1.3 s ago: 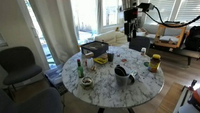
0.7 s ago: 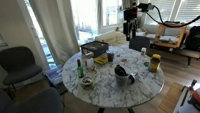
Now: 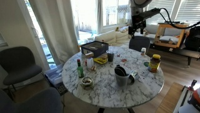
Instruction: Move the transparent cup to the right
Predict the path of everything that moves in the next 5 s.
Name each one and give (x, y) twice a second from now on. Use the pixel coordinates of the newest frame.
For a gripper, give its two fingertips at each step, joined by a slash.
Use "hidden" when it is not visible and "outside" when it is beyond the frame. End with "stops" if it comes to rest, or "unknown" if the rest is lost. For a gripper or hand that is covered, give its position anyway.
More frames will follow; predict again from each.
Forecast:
open metal can: (132, 77) (132, 77) (132, 77) (132, 77) (132, 77) (132, 77) (132, 77) (132, 77) (132, 77) (134, 79) (136, 81)
gripper: (141, 34)/(133, 39) (152, 44)/(146, 49) (152, 50)/(143, 54) (151, 51)/(142, 54) (143, 60)/(134, 64) (136, 65)/(128, 68) (133, 68)/(125, 71) (132, 66)/(122, 69) (130, 71)/(122, 74) (127, 75)/(125, 76) (125, 72)/(125, 72)

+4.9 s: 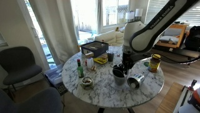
transparent plastic cup: (119, 78) (118, 70) (116, 60) (120, 52) (127, 44) (130, 43) (132, 42) (131, 41) (130, 43) (128, 45) (126, 48)
black round lids: (118, 72) (118, 65) (117, 55) (120, 46) (127, 38) (130, 37) (132, 37) (132, 36) (131, 38) (128, 41) (127, 43)
open metal can: (136, 81) (139, 84) stops
gripper: (126, 74)/(126, 74) (125, 67)/(125, 67) (123, 58)/(123, 58) (124, 54)/(124, 54) (134, 43)/(133, 43) (137, 44)/(137, 44) (137, 43)/(137, 43) (136, 42)/(136, 42) (136, 44)/(135, 44) (132, 46)/(132, 46) (130, 48)/(130, 48)

